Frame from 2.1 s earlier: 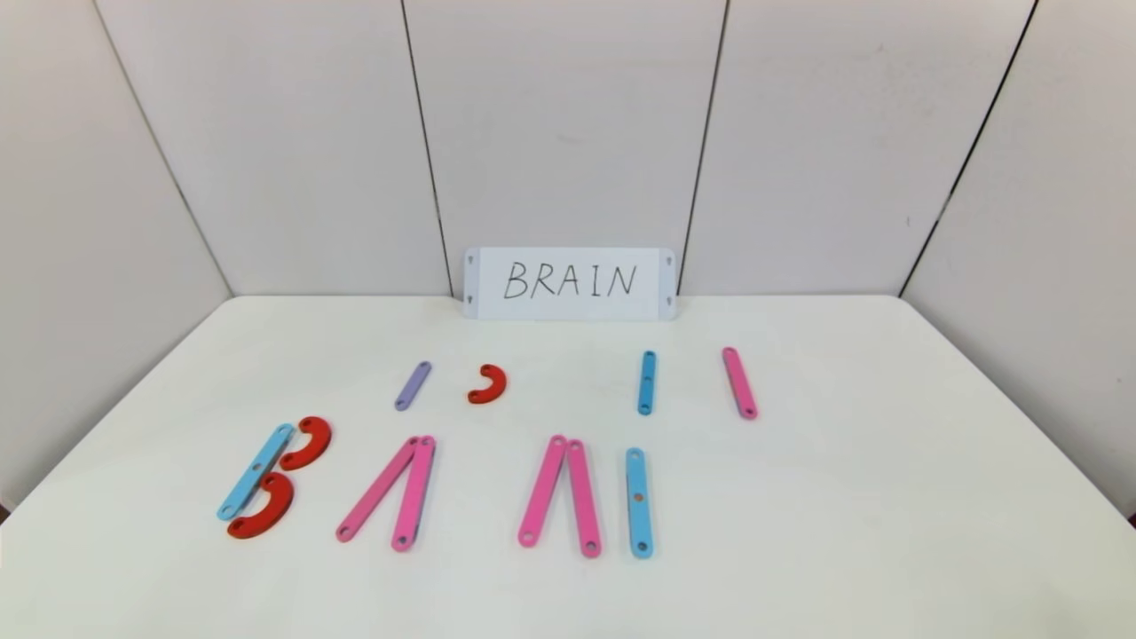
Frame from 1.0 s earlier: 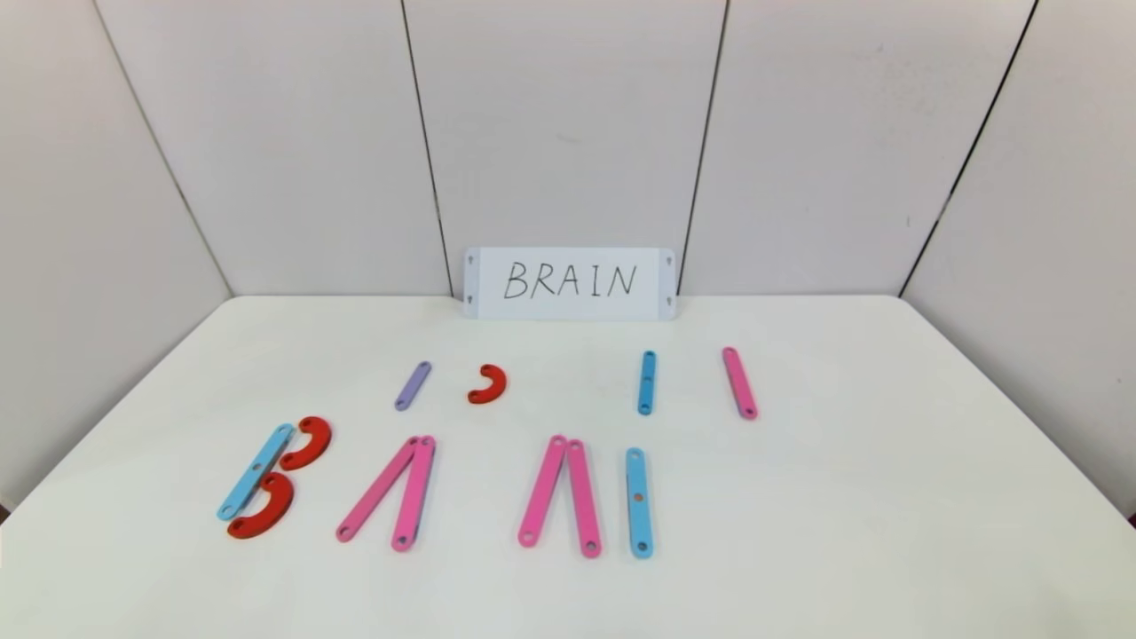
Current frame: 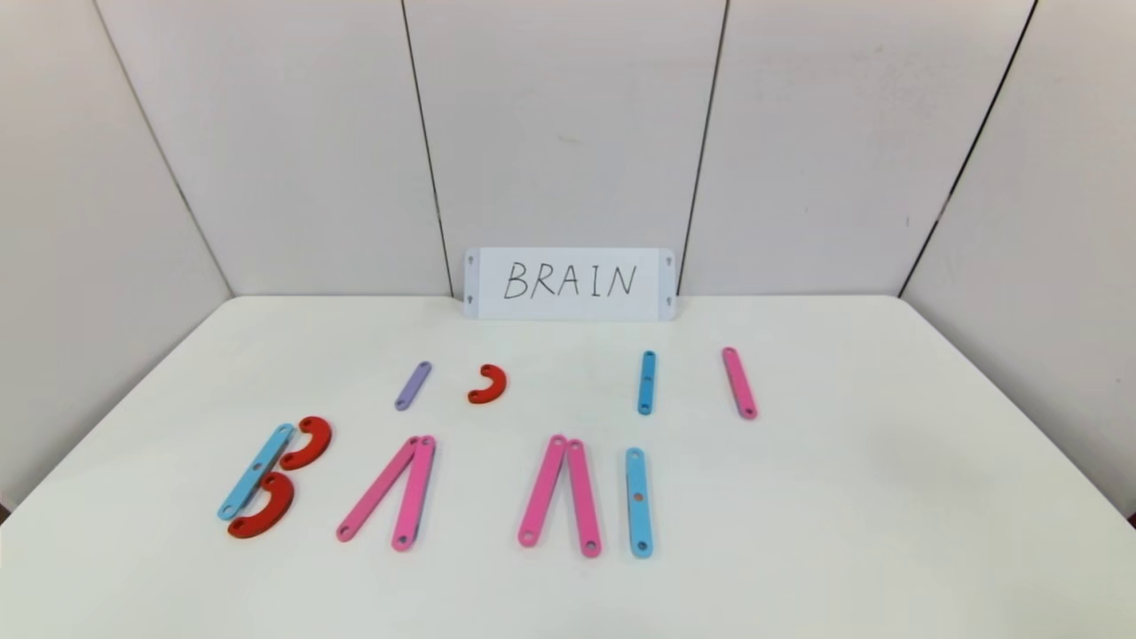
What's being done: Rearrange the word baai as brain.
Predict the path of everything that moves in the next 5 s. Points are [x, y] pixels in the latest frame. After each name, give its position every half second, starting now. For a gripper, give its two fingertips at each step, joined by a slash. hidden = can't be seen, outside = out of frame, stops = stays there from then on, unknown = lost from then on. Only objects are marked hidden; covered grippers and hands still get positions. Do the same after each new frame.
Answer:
robot's left gripper: outside outside/[59, 198] [155, 301]/[253, 287] [209, 321]/[296, 308] [263, 357]/[342, 349] [272, 390]/[354, 396] [270, 429]/[352, 448] [268, 455]/[349, 477] [288, 465]/[366, 489] [298, 480]/[373, 505] [312, 474]/[384, 498]
robot's right gripper: outside outside [1059, 146]/outside [945, 231]/[1048, 247] [874, 287]/[967, 298] [811, 323]/[896, 335] stops

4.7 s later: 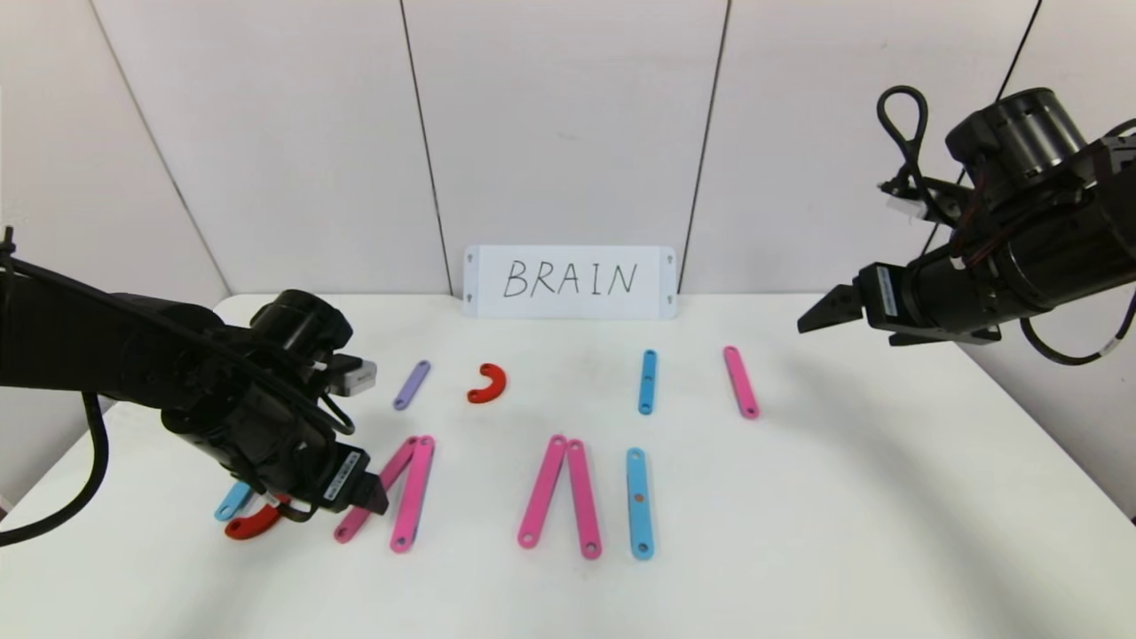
pink plastic strip: [376, 488] [376, 488] [376, 488] [376, 488] [376, 488] [376, 488] [372, 487] [375, 468] [372, 386] [344, 332] [351, 334]
robot's left gripper: [304, 481]/[378, 505] [315, 474]/[387, 497] [326, 479]/[397, 504] [326, 475]/[397, 500] [328, 476]/[399, 500] [331, 477]/[397, 501] [354, 487]/[374, 494] [360, 481]/[369, 485] [367, 397]/[377, 398] [327, 341]/[337, 341] [345, 343]/[355, 343]

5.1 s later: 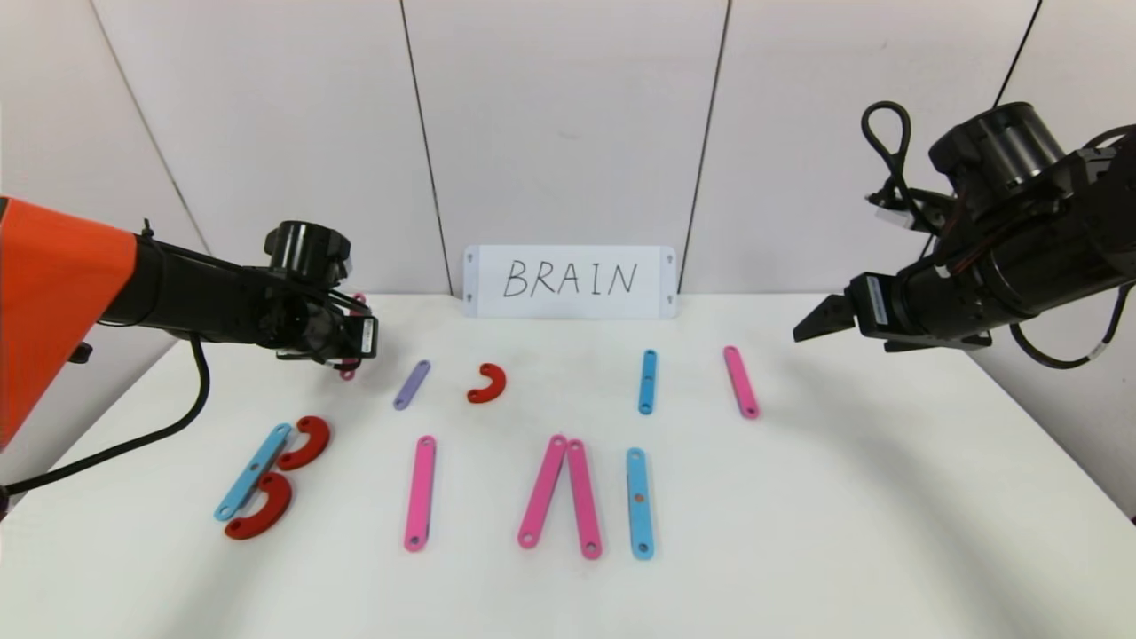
pink plastic strip: [353, 335] [360, 352] [362, 358] [364, 362] [364, 362] hidden hidden hidden hidden hidden hidden
robot's left gripper: [347, 345]/[356, 345] [353, 359]/[362, 359] [355, 364]/[365, 364] [337, 363]/[385, 363] [324, 367]/[397, 360] [354, 431]/[440, 420] [351, 462]/[442, 451] [363, 473]/[453, 466] [366, 478]/[455, 471] stops

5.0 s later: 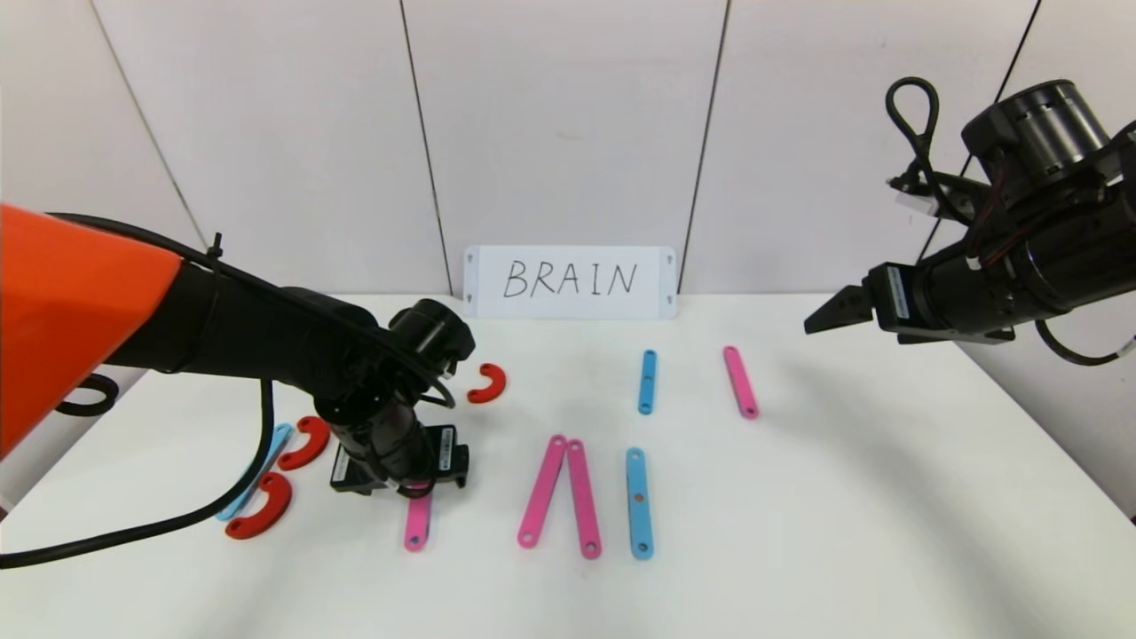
pink plastic strip: [421, 493] [419, 493] [428, 469] [439, 441] [466, 394] [498, 372] [539, 365] [561, 374] [571, 379] stops
robot's left gripper: [371, 484]/[455, 478] [403, 481]/[432, 479] [414, 479]/[427, 478] [431, 430]/[444, 428] [456, 379]/[468, 379] [492, 362]/[503, 362] [535, 343]/[545, 344] [560, 356]/[570, 357] [567, 362]/[578, 363] [569, 366]/[579, 367] [561, 367]/[588, 371]
robot's right gripper: [819, 324]/[906, 335] [820, 323]/[907, 334] [820, 324]/[907, 335] [818, 326]/[905, 337] [815, 331]/[901, 341] [827, 324]/[914, 336] [850, 310]/[939, 324] stops

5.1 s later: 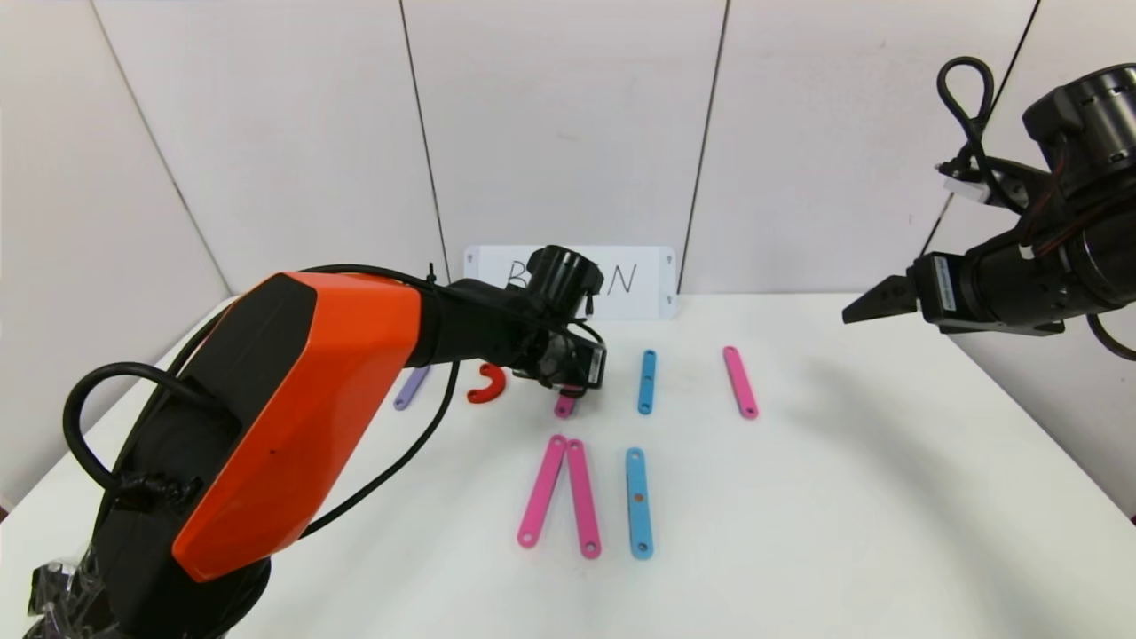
robot's left gripper: [559, 367]/[591, 372] [525, 334]/[590, 340] [435, 336]/[505, 338] [315, 358]/[396, 353] [275, 348]/[355, 339] [300, 365]/[374, 356] [317, 369]/[387, 360] [316, 371]/[385, 362] [320, 373]/[388, 363] [322, 374]/[389, 365] [332, 373]/[380, 366]
robot's right gripper: [858, 314]/[948, 325] [857, 316]/[946, 326] [844, 322]/[932, 330] [831, 330]/[919, 335] stops

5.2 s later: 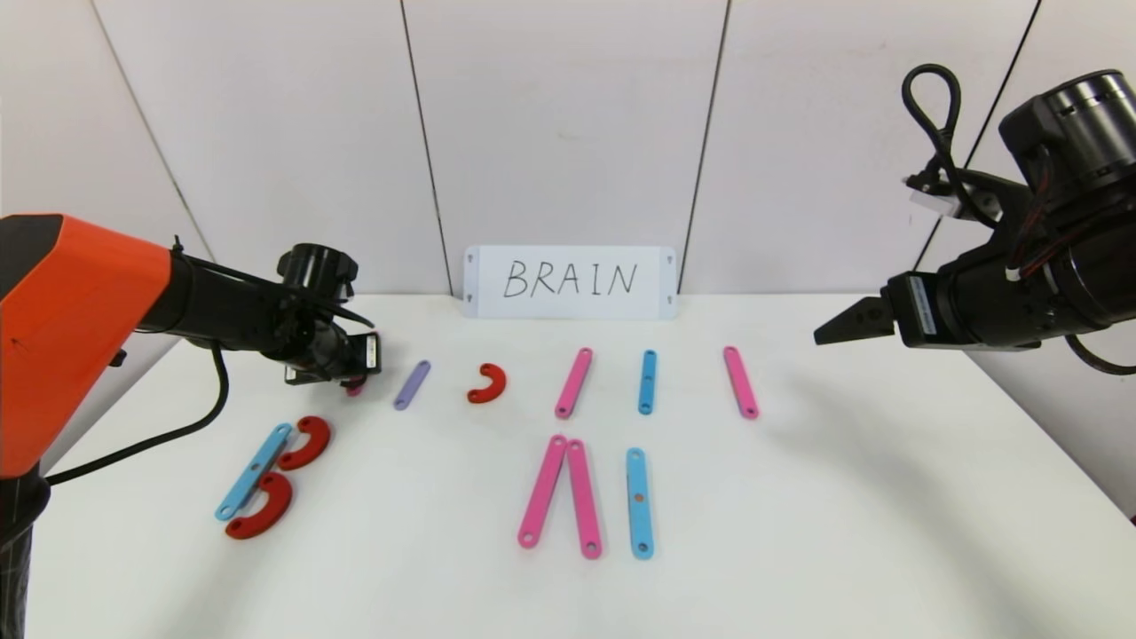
pink plastic strip: [362, 362] [360, 362] [361, 357] [351, 374] [327, 427] [322, 465] [343, 475] [358, 491] [368, 503] [373, 496] [375, 495]
robot's left gripper: [343, 371]/[369, 367] [352, 371]/[362, 369] [355, 364]/[364, 363] [346, 375]/[358, 374] [299, 455]/[312, 456] [314, 475]/[328, 475] [326, 494]/[339, 493] [342, 502]/[354, 502] [355, 515]/[367, 516] [361, 511]/[373, 512] [364, 509]/[376, 509]
robot's right gripper: [830, 334]/[918, 338] [830, 334]/[918, 338] [833, 330]/[922, 335] [842, 323]/[932, 328] [856, 314]/[947, 320] stops

